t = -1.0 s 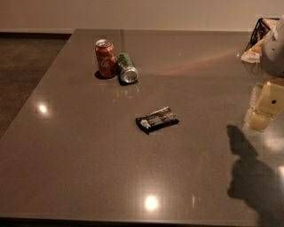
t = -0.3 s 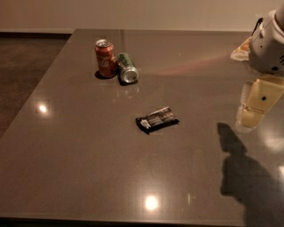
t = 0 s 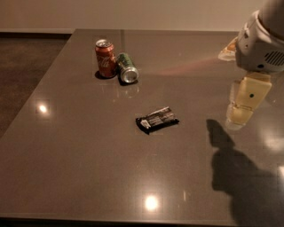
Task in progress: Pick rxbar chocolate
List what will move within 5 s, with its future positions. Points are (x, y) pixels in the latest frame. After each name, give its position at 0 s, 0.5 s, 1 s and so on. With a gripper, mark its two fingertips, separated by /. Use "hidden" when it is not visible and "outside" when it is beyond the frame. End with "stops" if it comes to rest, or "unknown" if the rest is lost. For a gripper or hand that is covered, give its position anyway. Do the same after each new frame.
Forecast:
black chocolate RXBAR: (157, 120) (157, 120) (157, 120) (157, 120) (157, 120) (157, 120) (157, 120) (157, 122) (158, 124) (158, 112) (157, 96)
robot gripper: (233, 127)/(220, 58) (208, 128)/(188, 66) (191, 129)/(169, 74) (183, 136)/(159, 85) (178, 141)/(153, 92) (172, 142)/(150, 100) (164, 135)/(151, 111) (161, 132)/(152, 115) (160, 131)/(153, 117) (161, 120)/(153, 104) (159, 104)/(151, 88)

